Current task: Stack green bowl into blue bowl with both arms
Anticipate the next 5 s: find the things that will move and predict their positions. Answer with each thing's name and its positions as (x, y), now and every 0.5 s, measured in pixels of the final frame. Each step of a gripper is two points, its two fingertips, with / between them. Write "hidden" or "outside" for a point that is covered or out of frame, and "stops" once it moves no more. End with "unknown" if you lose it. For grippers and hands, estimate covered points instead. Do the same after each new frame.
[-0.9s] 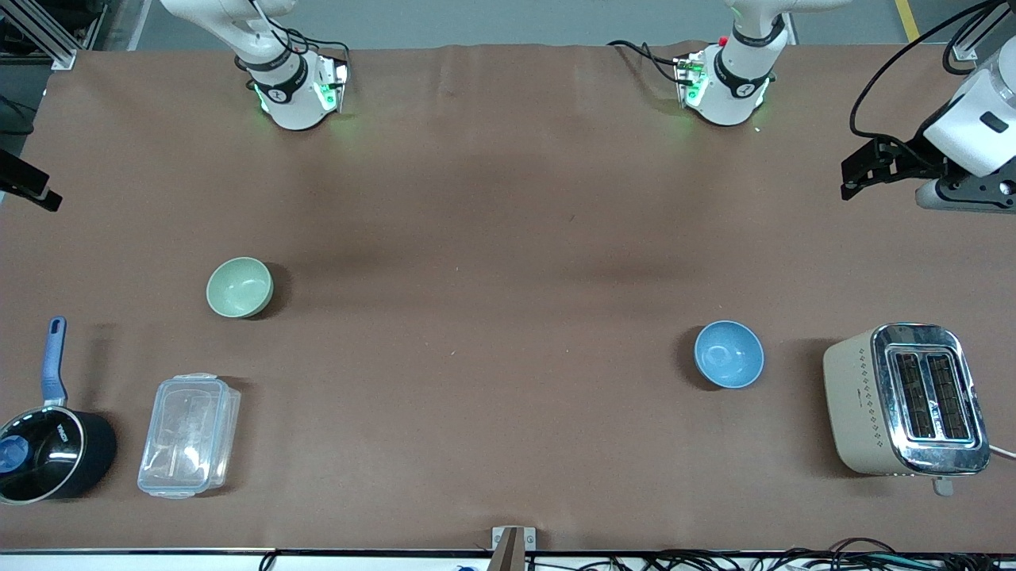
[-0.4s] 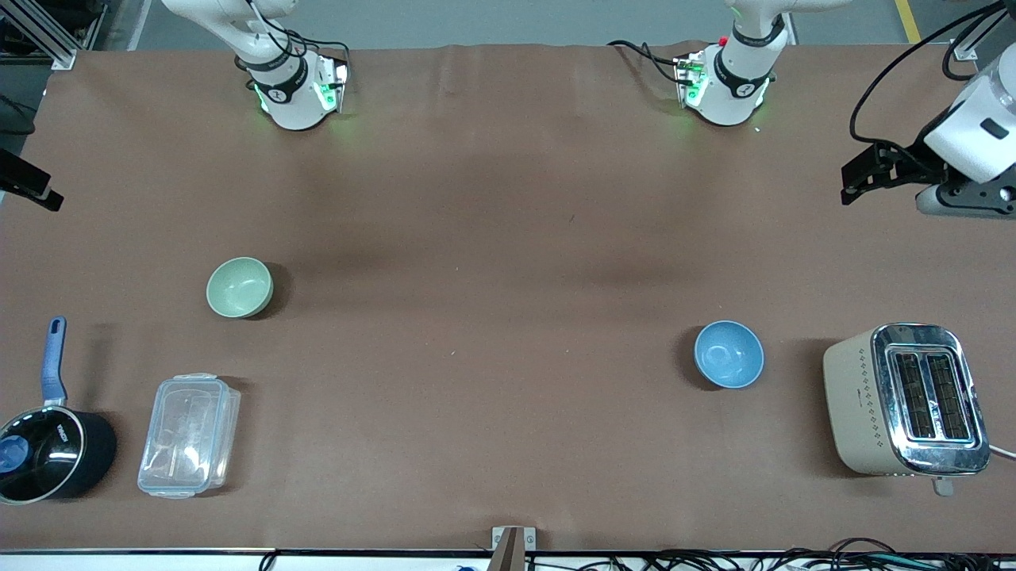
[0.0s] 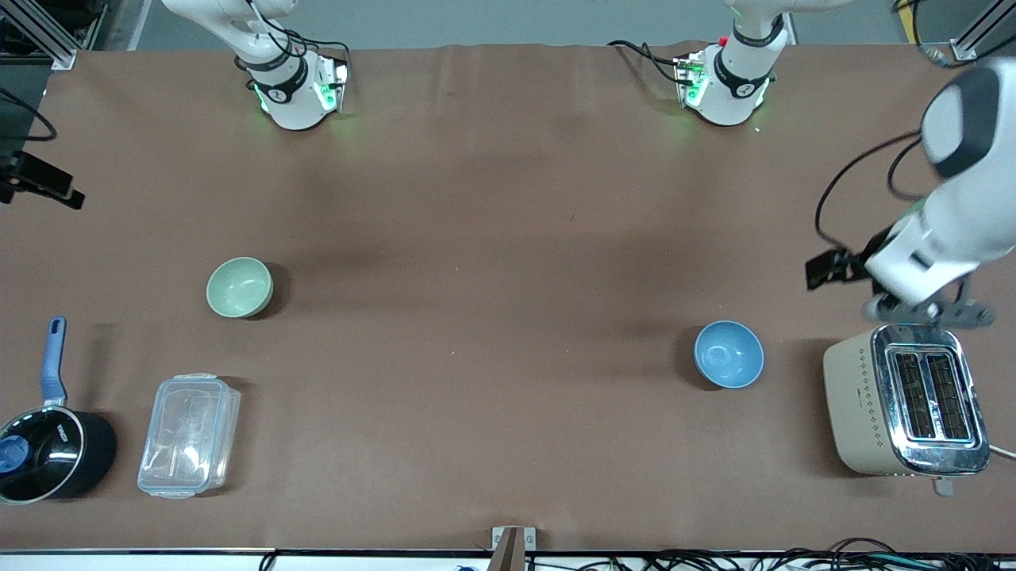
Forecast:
green bowl: (240, 287) (240, 287) (240, 287) (240, 287) (240, 287) (234, 292) (262, 295) (345, 293) (459, 282) (490, 286) (496, 289)
blue bowl: (729, 354) (729, 354) (726, 354) (692, 355) (585, 322) (508, 292) (495, 289) (495, 292) (495, 292) hidden (495, 292)
robot's left gripper: (809, 288)/(870, 293) (757, 354)/(805, 357) (742, 359)/(767, 360) (739, 361)/(742, 361) (613, 330)/(615, 330) (527, 283)/(529, 283) (518, 290)/(525, 289) (541, 330)/(581, 324) (733, 346)/(789, 333) (843, 278)/(909, 270) (884, 200)/(955, 197)
robot's right gripper: (17, 199)/(82, 204) (140, 256)/(188, 261) (192, 272)/(234, 275) (195, 285)/(235, 288) (202, 295)/(230, 297) (208, 298)/(211, 298) (196, 288)/(198, 289) (312, 281)/(314, 282) (437, 268)/(439, 269) (469, 272)/(470, 273) (469, 274)/(473, 277)

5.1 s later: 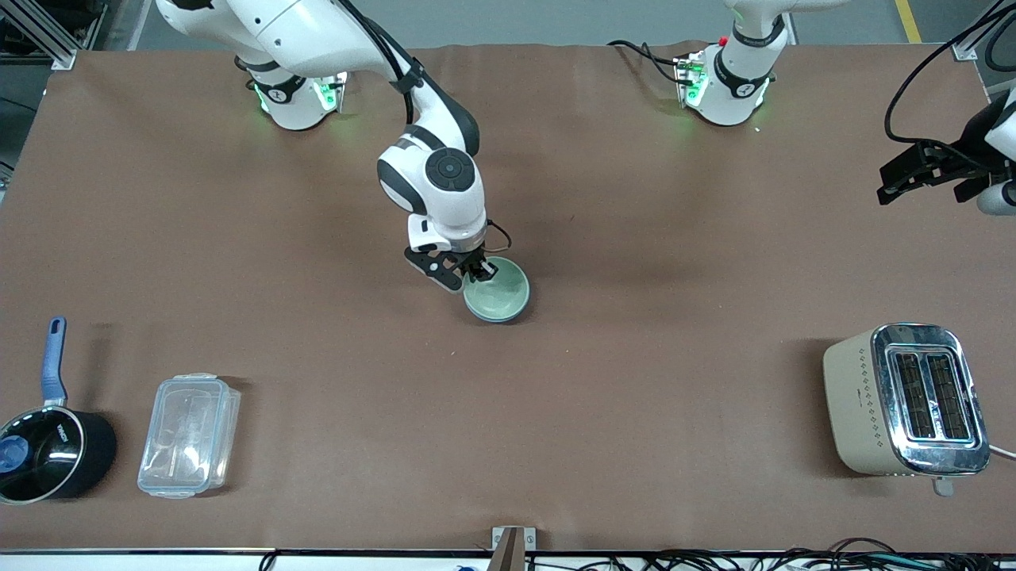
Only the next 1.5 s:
robot's left gripper: (882, 200)/(953, 197) (873, 199)/(943, 198) (858, 203)/(924, 204) (830, 217)/(897, 219)
robot's right gripper: (467, 273)/(474, 278) (414, 263)/(449, 288) (219, 259)/(273, 285) (65, 213)/(129, 228)

